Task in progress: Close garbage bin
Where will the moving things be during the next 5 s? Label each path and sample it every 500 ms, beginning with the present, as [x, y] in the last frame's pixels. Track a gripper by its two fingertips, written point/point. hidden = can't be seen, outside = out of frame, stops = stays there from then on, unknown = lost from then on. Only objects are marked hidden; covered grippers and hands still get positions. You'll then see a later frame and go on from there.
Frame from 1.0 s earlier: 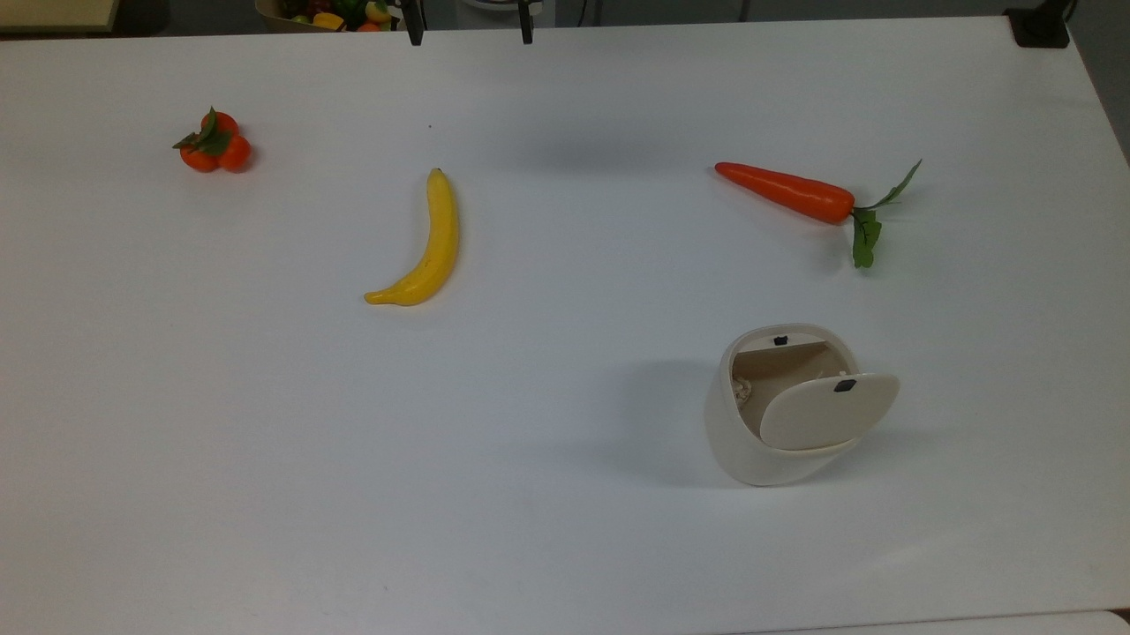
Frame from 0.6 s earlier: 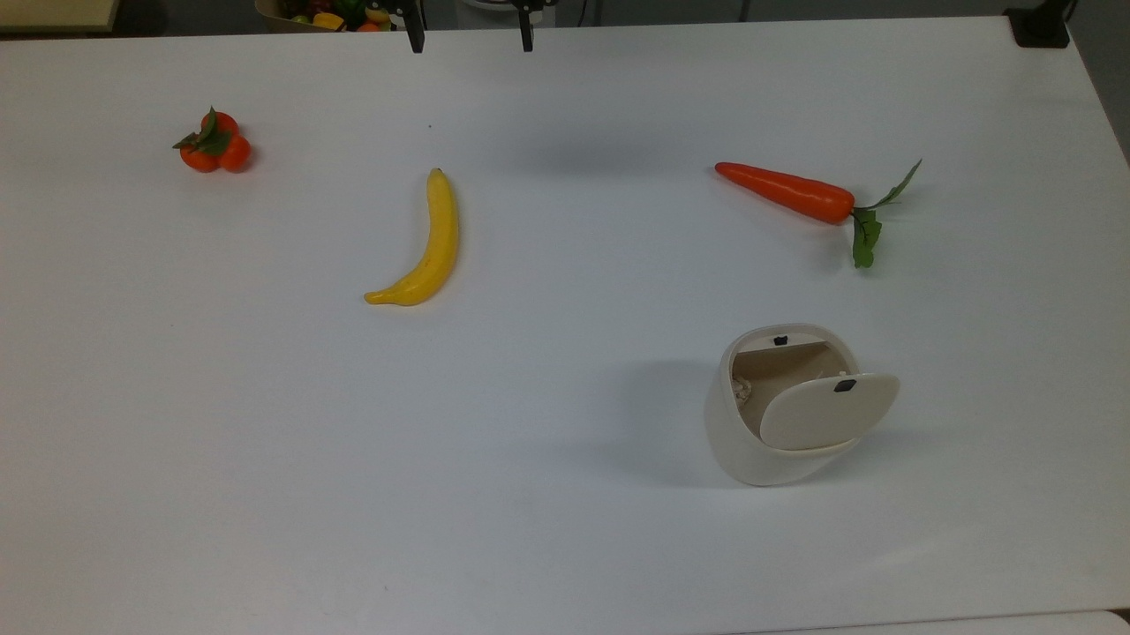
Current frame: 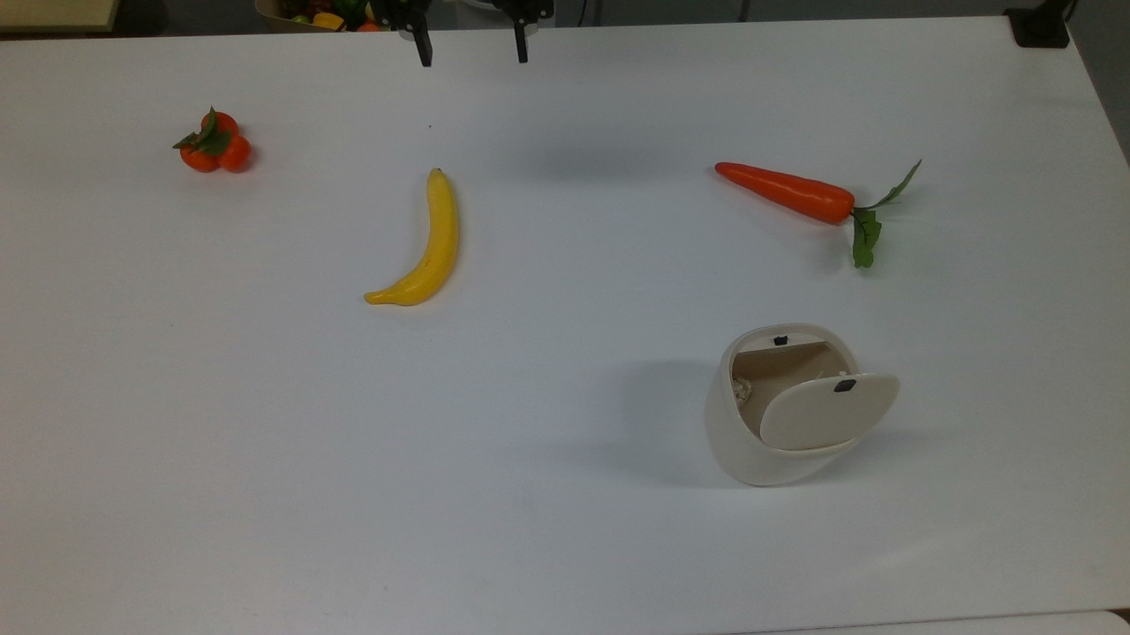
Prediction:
gripper: [435, 62]/[522, 59] [461, 73]/[499, 70] [494, 78]/[498, 78] [500, 89]/[502, 89] [538, 146]/[538, 146] [629, 220]/[630, 220] [715, 277]/[716, 276] [780, 344]/[780, 344] [790, 397]/[791, 397] [793, 412]/[794, 412] [796, 412]/[797, 412]

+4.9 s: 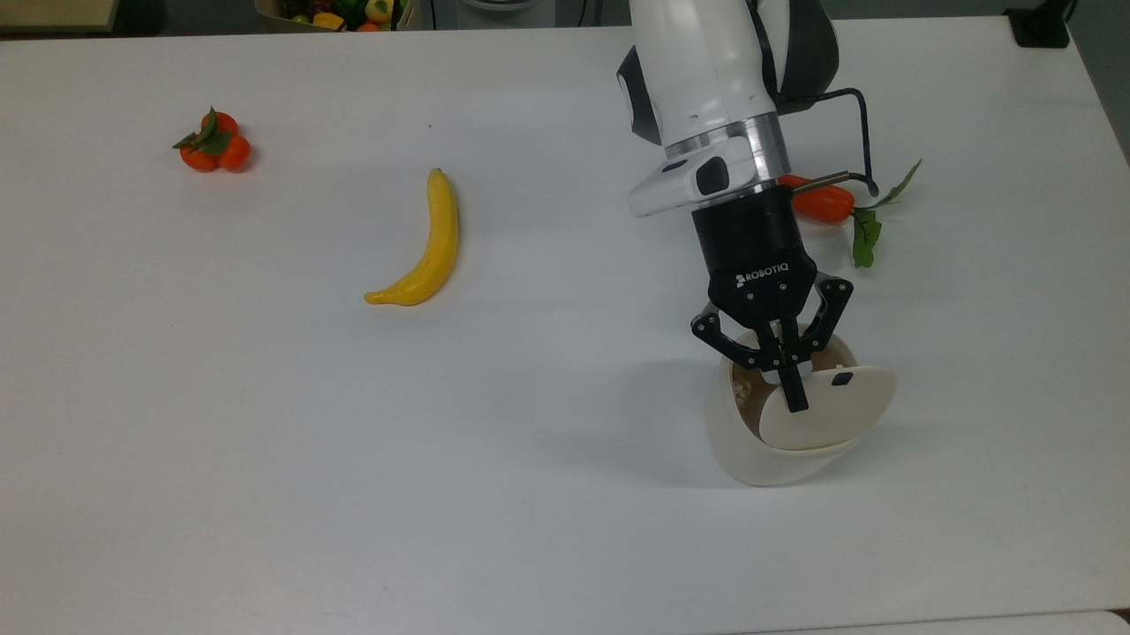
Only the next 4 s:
gripper: [797, 412]/[798, 412] [783, 414]/[783, 414] [801, 392]/[801, 391] [791, 371]/[792, 370] [779, 364]/[779, 363] [777, 363]/[778, 363] [776, 361]/[777, 361] [726, 282]/[736, 280] [631, 188]/[716, 174]

